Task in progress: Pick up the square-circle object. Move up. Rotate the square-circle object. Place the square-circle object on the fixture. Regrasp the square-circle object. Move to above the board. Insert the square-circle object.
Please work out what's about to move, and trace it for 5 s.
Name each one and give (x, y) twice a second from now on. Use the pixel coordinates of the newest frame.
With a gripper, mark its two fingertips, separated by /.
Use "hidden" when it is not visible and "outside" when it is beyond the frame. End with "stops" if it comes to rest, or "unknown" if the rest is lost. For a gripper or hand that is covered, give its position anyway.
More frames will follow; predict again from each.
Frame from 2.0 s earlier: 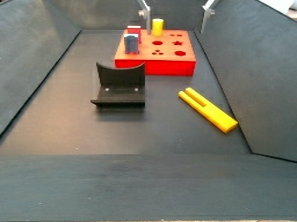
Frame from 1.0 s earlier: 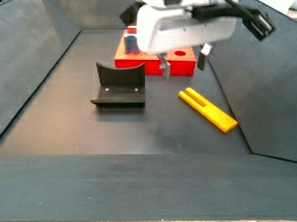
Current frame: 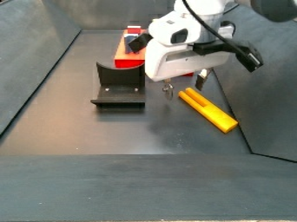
yellow two-pronged square-circle peg: (209, 111) (206, 113) (204, 114) (204, 114) (205, 109) (209, 100) (210, 97) (206, 94) (192, 93) (178, 90) (167, 85)
gripper: (170, 97)/(196, 89) (171, 104)/(197, 95) (178, 101)/(189, 97) (177, 101)/(189, 97) (177, 97)/(188, 93) (179, 85)/(192, 81) (181, 77)/(195, 73) (181, 74)/(197, 72) (181, 72)/(198, 74) (181, 70)/(198, 75) (183, 69)/(196, 77)

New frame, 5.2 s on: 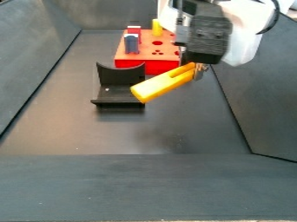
yellow two-pronged square-circle peg: (163, 82) (161, 76) (163, 70) (165, 66) (170, 63) (177, 60) (183, 59) (186, 64) (184, 78) (182, 86) (180, 90)
gripper: (183, 69)/(195, 77) (186, 68)/(193, 78) (189, 68)/(190, 78) (192, 69)/(187, 77) (194, 70)/(184, 76) (196, 71)/(182, 75) (197, 73)/(181, 73) (197, 78)/(181, 78) (195, 92)/(179, 92) (193, 100)/(178, 101) (191, 105)/(177, 105)

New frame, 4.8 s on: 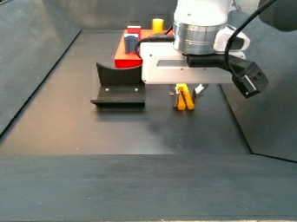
gripper: (192, 104)/(177, 104) (197, 104)/(170, 105) (202, 94)/(168, 94) (206, 80)/(169, 80) (205, 74)/(172, 79) (201, 72)/(175, 84) (195, 70)/(181, 88) (190, 69)/(188, 89) (184, 68)/(195, 90) (178, 69)/(201, 89) (174, 71)/(205, 86)

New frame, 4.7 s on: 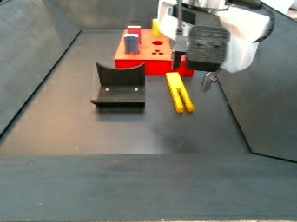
yellow two-pronged square-circle peg: (179, 91) (179, 91) (179, 91) (179, 91) (179, 91) (179, 91) (180, 90) (184, 83) (186, 70) (188, 56) (192, 38)
gripper: (177, 70)/(203, 88) (173, 72)/(206, 85) (170, 75)/(208, 82) (170, 77)/(207, 79) (170, 87)/(206, 89) (169, 98)/(203, 100) (174, 105)/(195, 106) (178, 96)/(193, 96) (179, 85)/(195, 85) (180, 70)/(198, 71) (184, 53)/(202, 54)

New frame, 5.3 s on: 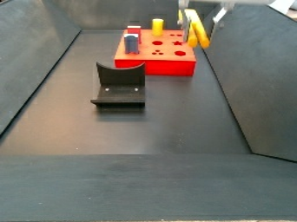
yellow two-pronged square-circle peg: (194, 27) (180, 2) (161, 0) (147, 1) (136, 5) (125, 1) (122, 16) hidden hidden hidden (120, 71)
gripper: (186, 40)/(206, 41) (171, 13)/(191, 14) (152, 3)/(172, 4) (136, 4)/(157, 5) (126, 29)/(145, 30) (116, 28)/(136, 28) (112, 39)/(130, 39) (114, 66)/(130, 66) (113, 88)/(128, 88) (103, 90)/(136, 90) (98, 70)/(134, 70)

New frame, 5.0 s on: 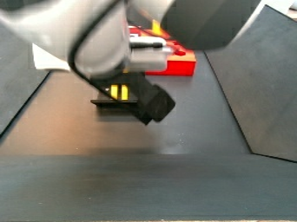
gripper: (98, 70)/(134, 70) (104, 59)/(142, 58) (124, 59)/(162, 59) (146, 57)/(182, 60) (152, 46)/(182, 53) (155, 44)/(178, 52) (157, 45)/(173, 53) (160, 48)/(167, 50) (163, 49)/(166, 48) (152, 50)/(152, 48) (140, 50)/(138, 48)

